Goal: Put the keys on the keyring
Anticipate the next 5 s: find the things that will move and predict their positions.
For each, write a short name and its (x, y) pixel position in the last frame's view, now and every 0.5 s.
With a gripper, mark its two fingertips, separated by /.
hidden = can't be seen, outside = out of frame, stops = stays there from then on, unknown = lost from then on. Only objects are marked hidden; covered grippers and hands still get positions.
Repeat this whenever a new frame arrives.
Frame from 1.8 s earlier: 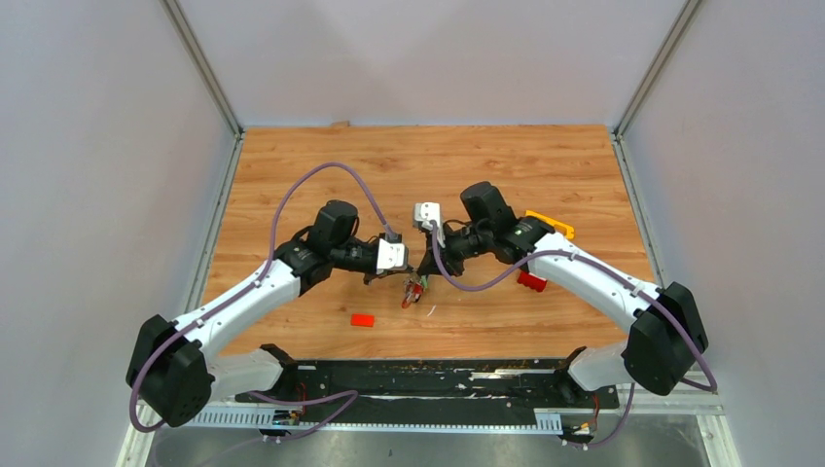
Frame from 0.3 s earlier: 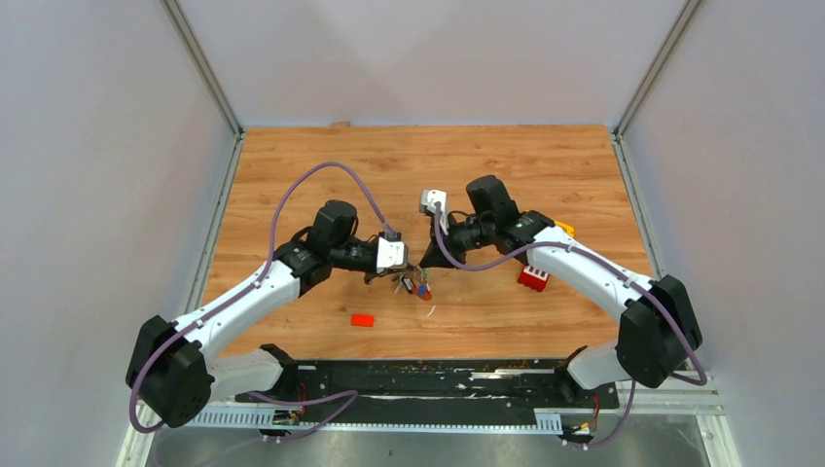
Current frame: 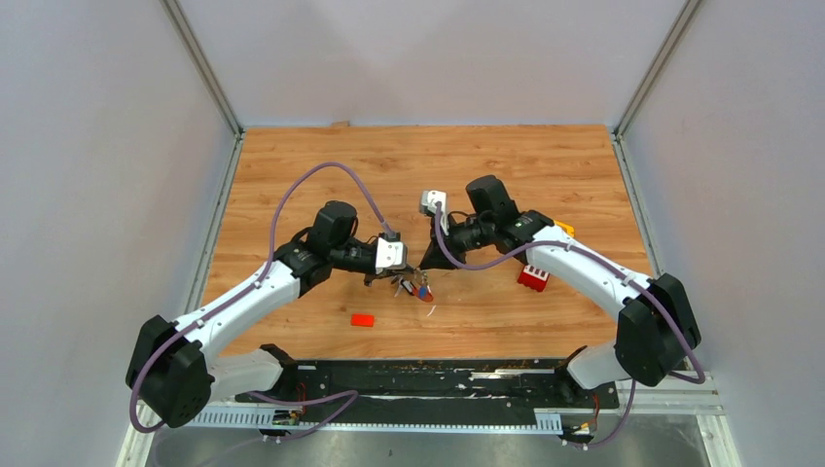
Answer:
keyring with colored keys: (418, 285) (419, 291) (421, 289) (423, 287) (426, 286) (428, 286) (429, 286) stops
robot's left gripper: (414, 273)/(414, 273) (416, 273)/(416, 273) (418, 271)/(418, 271) (424, 268)/(424, 268) (426, 267)/(426, 267) (426, 266)/(426, 266) (425, 267)/(425, 267) (422, 254)/(422, 265) (429, 262)/(428, 272) (434, 259)/(434, 264) (436, 264)/(436, 266)
robot's right gripper: (420, 265)/(421, 264) (423, 273)/(423, 267) (432, 278)/(430, 265) (433, 272)/(432, 262) (432, 270)/(431, 262) (431, 268)/(430, 265) (431, 268)/(431, 267) (435, 266)/(435, 265) stops

